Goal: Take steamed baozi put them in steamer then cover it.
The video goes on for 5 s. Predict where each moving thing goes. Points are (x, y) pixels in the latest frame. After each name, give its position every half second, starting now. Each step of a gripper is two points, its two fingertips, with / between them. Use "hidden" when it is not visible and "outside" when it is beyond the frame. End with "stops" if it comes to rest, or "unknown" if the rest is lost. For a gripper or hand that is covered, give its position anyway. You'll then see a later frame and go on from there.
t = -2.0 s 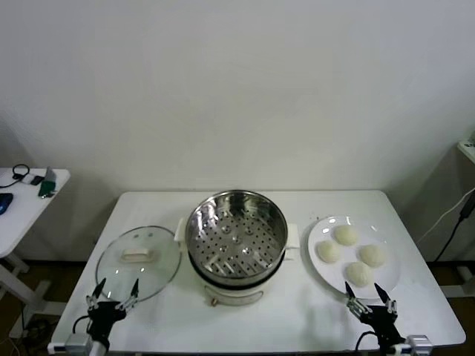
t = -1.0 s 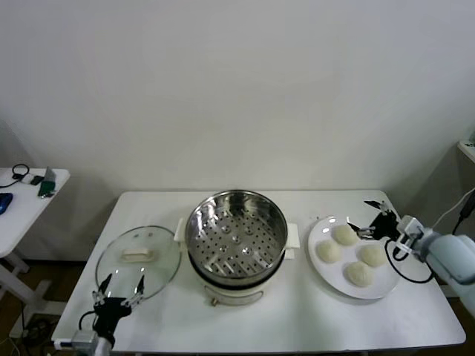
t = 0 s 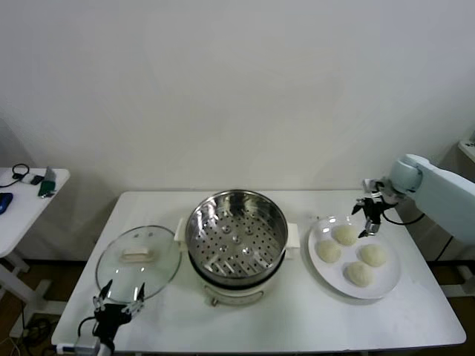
white baozi: (345, 235) (345, 235) (344, 235) (336, 214) (327, 188) (291, 200) (254, 211) (238, 215) stops
robot's left gripper: (114, 279)/(145, 281) (111, 283)/(143, 285) (111, 283)/(142, 286) (113, 283)/(144, 285) (113, 281)/(145, 283) (114, 277)/(146, 280) (113, 276)/(145, 278) (113, 276)/(145, 279) (114, 274)/(146, 277) (113, 271)/(146, 274) (109, 269)/(142, 272)
robot's right gripper: (355, 218)/(362, 241) (350, 222)/(358, 244) (347, 224)/(355, 244) (345, 221)/(353, 238) (308, 167)/(322, 185) (246, 196)/(269, 206) (233, 212)/(256, 216) (227, 212)/(251, 217) (238, 197)/(265, 209) (313, 190)/(328, 216) (336, 220)/(345, 247)

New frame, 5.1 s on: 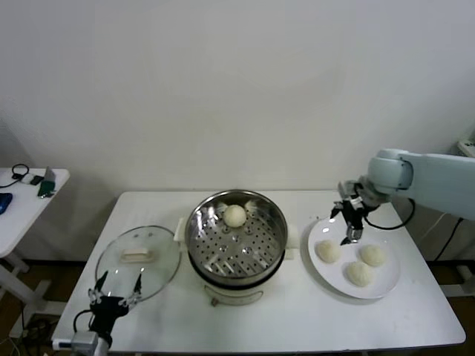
white baozi: (329, 251) (329, 251) (328, 251) (329, 246) (324, 208) (257, 194) (223, 216) (215, 231) stops
robot's right gripper: (336, 222)/(345, 249) (331, 233)/(338, 258) (330, 239)/(336, 263) (331, 235)/(337, 256) (317, 182)/(323, 205) (247, 180)/(254, 205) (221, 210)/(230, 234) (215, 221)/(224, 243) (221, 214)/(233, 239) (294, 198)/(308, 224) (347, 229)/(360, 257)

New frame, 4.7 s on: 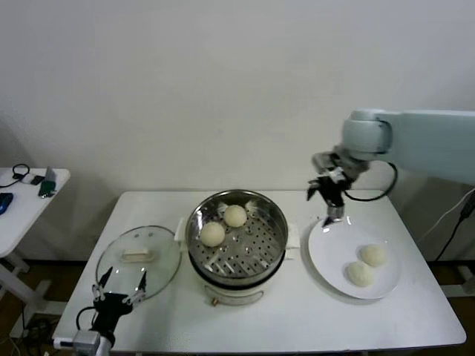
white baozi: (359, 274) (359, 274) (359, 274) (359, 274) (355, 256) (318, 214) (265, 222) (241, 252) (232, 263) stops
robot's right gripper: (325, 207)/(339, 234) (354, 239)/(367, 267) (363, 254)/(374, 282) (360, 263)/(370, 288) (355, 249)/(365, 272) (309, 188)/(327, 208) (249, 223)/(274, 234) (230, 252)/(255, 257) (222, 260)/(248, 263) (244, 229)/(275, 238) (334, 195)/(355, 218)

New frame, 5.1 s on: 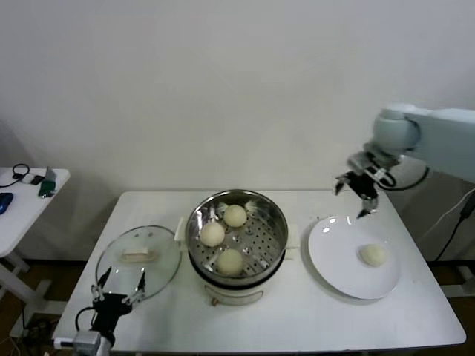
white baozi: (373, 255) (373, 255) (373, 255) (372, 255) (357, 239) (321, 203) (291, 193) (270, 220) (261, 235) (260, 238) (260, 239)
robot's right gripper: (350, 200)/(369, 224) (377, 229)/(391, 254) (379, 242)/(390, 267) (376, 245)/(384, 267) (376, 242)/(382, 261) (340, 187)/(347, 208) (275, 185)/(283, 207) (262, 214)/(272, 235) (262, 226)/(273, 246) (260, 225)/(273, 248) (255, 203)/(266, 231)

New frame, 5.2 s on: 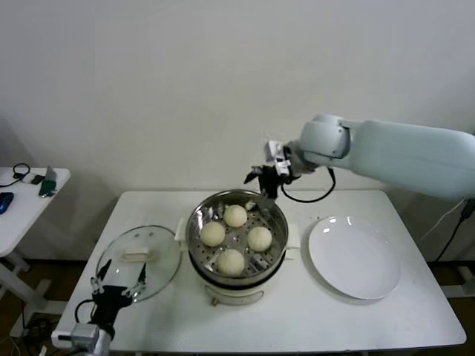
glass lid with white handle: (139, 264) (139, 264) (139, 264) (139, 264) (139, 264) (139, 264) (139, 264) (139, 264) (138, 264) (131, 260) (115, 234)
robot's left gripper: (112, 258)/(146, 261) (109, 256)/(143, 258) (104, 253)/(138, 255) (96, 246)/(131, 252) (92, 240)/(119, 253) (120, 246)/(132, 261) (130, 241)/(139, 257) (128, 233)/(134, 250) (133, 236)/(137, 247) (133, 240)/(134, 242) (110, 214)/(111, 216)
robot's right gripper: (247, 181)/(249, 210) (284, 139)/(266, 161) (340, 157)/(314, 170) (363, 205)/(334, 211) (363, 255)/(334, 256) (356, 278)/(327, 278) (357, 286)/(328, 285) stops

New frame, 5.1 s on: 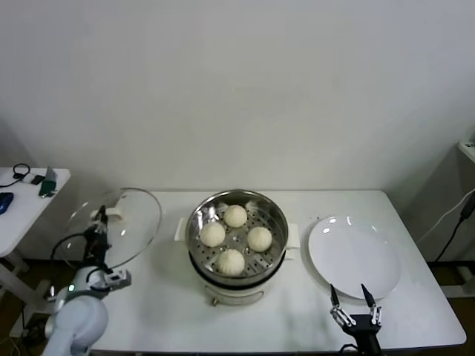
glass lid with white handle: (111, 229) (160, 222) (193, 225) (221, 229) (238, 233) stops
robot's left gripper: (105, 206)/(106, 208) (142, 189)/(144, 191) (212, 196)/(213, 198) (240, 201)/(241, 203) (240, 205)/(240, 207) (237, 206)/(237, 208) (236, 208)/(236, 210) (239, 209)/(240, 213) (237, 204)/(243, 222) (221, 199)/(232, 222) (178, 194)/(198, 216)
robot's right gripper: (358, 286)/(328, 286) (355, 281)/(325, 282) (359, 278)/(329, 279) (363, 280)/(333, 280) (364, 282)/(334, 282) (363, 282)/(333, 283) (363, 281)/(333, 282) (361, 280)/(331, 281) (358, 281)/(328, 283) (354, 281)/(324, 283) (353, 274)/(323, 276)

